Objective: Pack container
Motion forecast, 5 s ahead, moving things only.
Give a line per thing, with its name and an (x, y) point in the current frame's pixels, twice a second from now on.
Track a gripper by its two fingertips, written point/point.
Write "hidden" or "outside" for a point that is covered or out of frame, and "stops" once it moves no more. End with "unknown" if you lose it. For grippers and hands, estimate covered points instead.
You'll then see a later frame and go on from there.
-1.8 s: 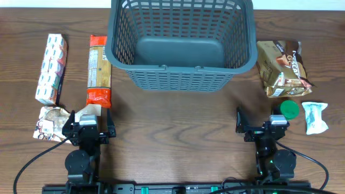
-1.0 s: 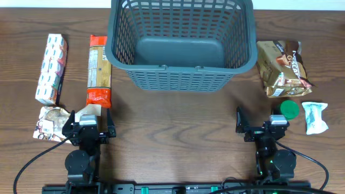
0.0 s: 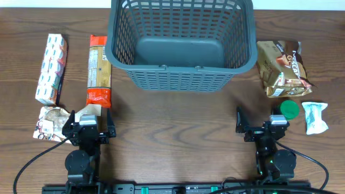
gold coffee bag: (284, 68) (284, 68) (284, 68) (284, 68) (284, 68) (283, 69) (281, 70) (279, 70) (281, 63) (297, 26) (238, 23)
right gripper: (238, 107)/(275, 108) (238, 107)/(275, 108) (284, 82)/(331, 89) (299, 37)/(313, 52) (289, 37)/(302, 44) (269, 63)/(296, 61) (265, 72)/(291, 71) (269, 73)/(287, 73) (277, 65)/(288, 68) (304, 24)/(311, 37) (243, 23)/(254, 36)

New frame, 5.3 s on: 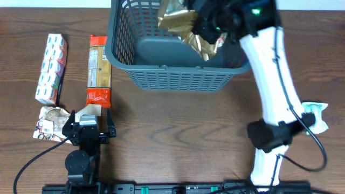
gold coffee bag: (191, 27) (183, 38) (182, 45) (181, 50) stops
green-lidded jar: hidden (286, 112) (286, 112) (286, 112) (286, 112) (286, 112) (285, 111) (284, 111) (295, 88) (324, 32) (316, 13)
right gripper: (192, 28)/(207, 40) (200, 37)/(210, 47) (254, 22)/(255, 39) (299, 18)/(295, 39) (306, 54)/(321, 69) (284, 89)/(305, 106) (278, 98)/(297, 115) (277, 100)/(294, 117) (287, 83)/(304, 95) (313, 35)/(332, 40) (272, 23)/(294, 30)

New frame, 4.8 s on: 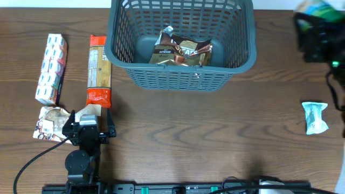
green-lidded jar: (316, 13) hidden hidden (192, 38) (190, 37) stops
small teal packet: (315, 117) (315, 117) (315, 117) (315, 117) (315, 117) (315, 117) (315, 117) (315, 117) (315, 117) (315, 117) (309, 114)
right gripper: (297, 18)/(323, 24) (235, 30)/(250, 41) (196, 39)/(203, 54) (193, 37)/(200, 54) (267, 30)/(264, 50) (333, 59)/(344, 64) (317, 82)/(338, 86) (291, 105)/(320, 108) (306, 112)/(331, 114) (305, 113)/(328, 117) (301, 110)/(316, 114)

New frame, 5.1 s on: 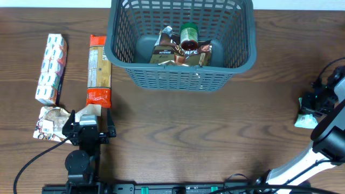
small teal packet: (307, 113) (300, 102) (276, 25) (202, 18) (196, 41) (211, 50) (218, 52) stops
left gripper: (73, 110)/(108, 109) (73, 110)/(108, 109) (73, 110)/(108, 109) (73, 110)/(108, 109) (73, 110)/(108, 109) (73, 110)/(108, 109) (73, 110)/(108, 109) (73, 110)/(108, 108) (47, 105)/(92, 99) (22, 61)/(77, 68) (20, 47)/(59, 52)
right gripper: (301, 109)/(314, 113) (295, 98)/(307, 102) (277, 26)/(283, 35) (199, 14)/(207, 28) (184, 33)/(194, 45) (197, 29)/(208, 45) (291, 19)/(304, 30) (307, 17)/(321, 27) stops

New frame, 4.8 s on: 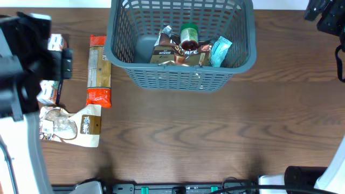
tissue multipack: (52, 69) (52, 69) (52, 69) (52, 67) (51, 65) hidden hidden (178, 19) (175, 39) (180, 47) (181, 47)
left gripper: (22, 46)/(69, 53) (18, 49)/(45, 51) (38, 65)/(61, 67) (39, 66)/(60, 68) (40, 67)/(59, 70) (24, 34)/(45, 37) (75, 6)/(93, 19) (151, 9)/(160, 31) (164, 30)/(172, 51) (136, 7)/(144, 31) (52, 28)/(78, 37)

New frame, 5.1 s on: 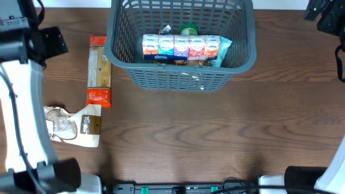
orange-ended spaghetti pack: (99, 71) (99, 71) (99, 71) (99, 71) (99, 71) (96, 68) (81, 53) (65, 38) (67, 25) (141, 23) (179, 35)
left gripper: (33, 35)/(64, 40) (71, 56)/(95, 57) (88, 60)/(115, 61) (88, 63)/(115, 64) (88, 62)/(114, 63) (85, 59)/(110, 59) (70, 47)/(95, 47) (54, 35)/(80, 34) (56, 25)/(80, 25) (128, 18)/(142, 33) (165, 29)/(172, 48)

